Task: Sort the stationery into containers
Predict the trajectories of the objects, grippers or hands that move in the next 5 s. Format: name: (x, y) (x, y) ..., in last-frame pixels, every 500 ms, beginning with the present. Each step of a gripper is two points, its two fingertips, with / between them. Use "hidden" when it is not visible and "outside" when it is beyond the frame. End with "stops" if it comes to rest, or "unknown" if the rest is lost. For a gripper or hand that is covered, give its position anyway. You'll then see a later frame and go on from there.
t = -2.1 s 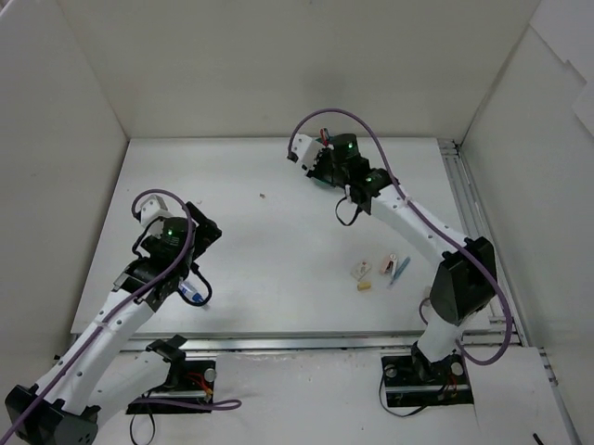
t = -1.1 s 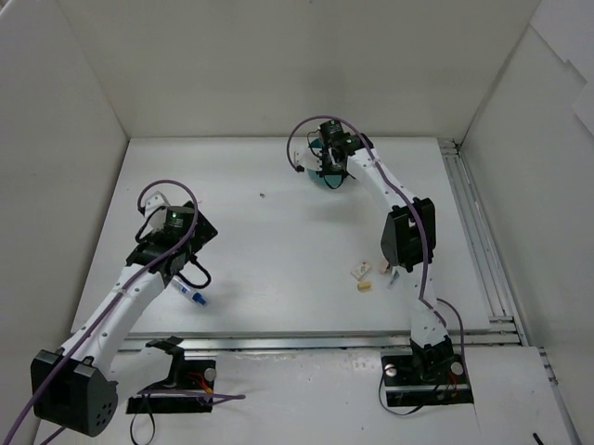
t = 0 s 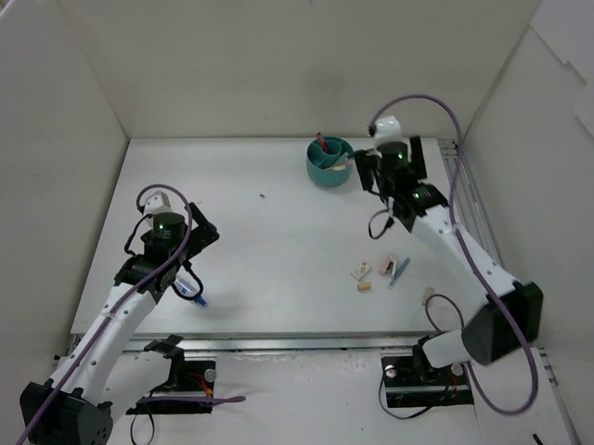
light blue highlighter: (399, 271) (399, 271) hidden hidden (399, 271) (401, 262) hidden hidden hidden hidden (338, 160)
robot's left gripper: (186, 244)/(214, 226) (197, 246)/(224, 232) (198, 247)/(226, 233) (196, 247)/(224, 233) (195, 245)/(223, 230) (194, 236)/(223, 221) (189, 234)/(218, 219) (175, 237)/(203, 220) (173, 244)/(200, 226) stops
robot's right gripper: (372, 169)/(407, 162) (388, 243)/(419, 255) (379, 278)/(401, 286) (390, 280)/(397, 282) (394, 283)/(395, 284) (399, 271)/(401, 271) (389, 167)/(391, 166) (353, 150)/(353, 148) (350, 145)/(349, 143) (346, 152)/(345, 151) (342, 154)/(337, 146)

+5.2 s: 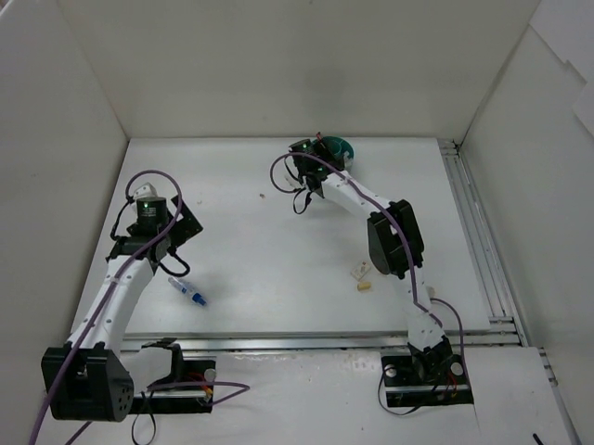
clear bottle with blue cap: (187, 290) (187, 290) (188, 290) (196, 286) (211, 264) (232, 236) (242, 223) (247, 219) (252, 215) (277, 202) (313, 158)
robot's left gripper: (170, 243)/(197, 225) (161, 269)/(186, 246) (168, 293)/(191, 269) (188, 280)/(194, 273) (201, 260)/(206, 255) (225, 216)/(230, 211) (234, 214)/(238, 208) (244, 213)/(247, 207) (245, 208)/(249, 202) (238, 212)/(256, 193) (200, 213)/(224, 192)
robot's right gripper: (338, 153)/(331, 142) (337, 132)/(350, 102) (386, 159)/(425, 158) (399, 188)/(436, 195) (359, 216)/(391, 206) (286, 255)/(302, 228) (256, 263)/(272, 234) (256, 232)/(261, 226) (258, 226)/(262, 222) (286, 213)/(289, 210) (331, 175)/(334, 170)

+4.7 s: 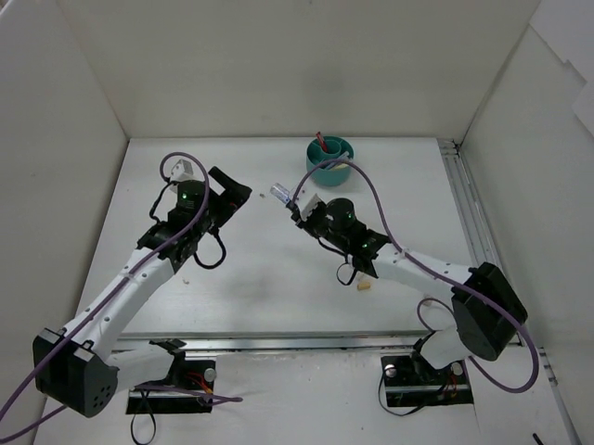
clear bottle with blue cap: (286, 198) (314, 157) (316, 154) hidden hidden hidden hidden hidden hidden (315, 159) (315, 159)
robot's left gripper: (229, 210)/(249, 189) (187, 216)/(211, 195) (178, 220)/(203, 199) (178, 222)/(203, 202) (181, 223)/(207, 204) (185, 220)/(210, 201) (186, 219)/(212, 201) (186, 219)/(212, 200) (186, 219)/(212, 200) (183, 216)/(210, 198) (198, 217)/(227, 205)
robot's right gripper: (299, 213)/(302, 209) (340, 157)/(343, 153) (332, 155)/(333, 150) (336, 152)/(337, 148) (338, 154)/(338, 149) (339, 153)/(339, 149) (339, 154)/(340, 149) (336, 162)/(336, 158) (331, 157)/(334, 139) (326, 145)/(345, 119) (361, 190)/(396, 189)

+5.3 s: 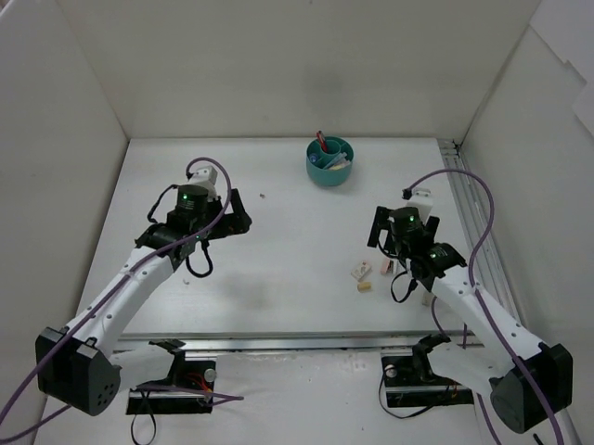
small pink stapler: (389, 264) (389, 264) (388, 262) hidden hidden hidden hidden (340, 168) stops
robot's left gripper: (220, 224)/(250, 219) (253, 231)/(283, 236) (251, 228)/(281, 234) (243, 209)/(273, 213) (236, 200)/(266, 201) (236, 204)/(266, 205) (236, 204)/(266, 205) (238, 204)/(267, 205) (238, 208)/(267, 210) (241, 220)/(271, 225) (230, 227)/(260, 230)
robot's right gripper: (376, 233)/(408, 240) (376, 259)/(405, 271) (382, 257)/(389, 259) (375, 171)/(382, 172) (352, 132)/(358, 131) (344, 140)/(350, 140) (341, 150)/(349, 150) (336, 145)/(349, 144) (342, 172)/(370, 171) (343, 250)/(373, 257) (346, 264)/(372, 275)

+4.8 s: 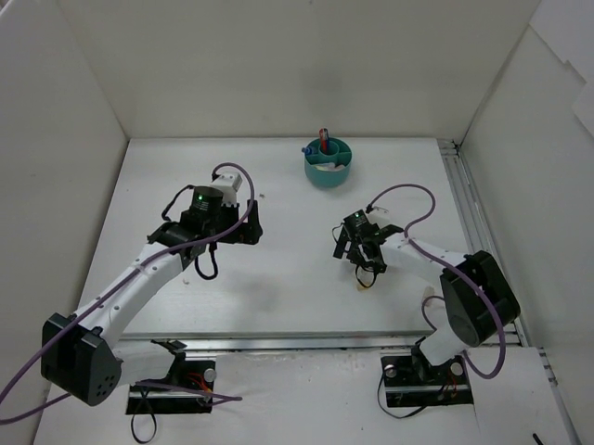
small white staple box: (361, 270) hidden hidden hidden hidden hidden (338, 159) stops
robot's left gripper: (232, 226)/(262, 230) (230, 228)/(261, 231) (228, 229)/(258, 232) (215, 222)/(246, 223) (208, 220)/(239, 218) (207, 220)/(238, 218) (211, 219)/(241, 218) (219, 230)/(249, 232) (219, 231)/(249, 233) (216, 231)/(247, 232) (214, 227)/(245, 228)
robot's right gripper: (342, 257)/(369, 267) (354, 271)/(368, 277) (359, 240)/(362, 241) (353, 153)/(355, 154) (340, 152)/(342, 153) (330, 153)/(342, 160) (342, 189)/(365, 193) (337, 280)/(367, 282) (353, 292)/(364, 293) (354, 259)/(354, 259) (352, 263)/(379, 268)

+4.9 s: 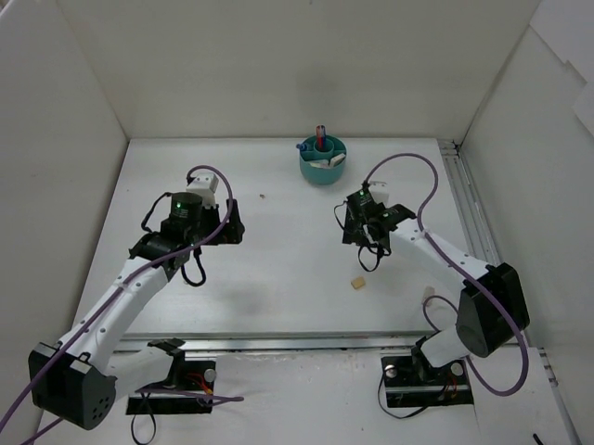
robot's left gripper: (213, 226)/(244, 227) (218, 230)/(249, 231) (219, 233)/(249, 234) (215, 229)/(245, 229) (211, 216)/(241, 214) (210, 215)/(241, 212) (211, 216)/(241, 213) (210, 213)/(240, 210) (190, 217)/(223, 211) (184, 226)/(217, 218) (182, 227)/(214, 220)
robot's right gripper: (351, 240)/(371, 243) (347, 276)/(371, 285) (355, 281)/(359, 283) (351, 172)/(355, 173) (334, 132)/(338, 130) (329, 131)/(333, 129) (329, 141)/(340, 137) (331, 130)/(358, 123) (370, 165)/(400, 173) (385, 188)/(415, 199) (379, 195)/(409, 205)

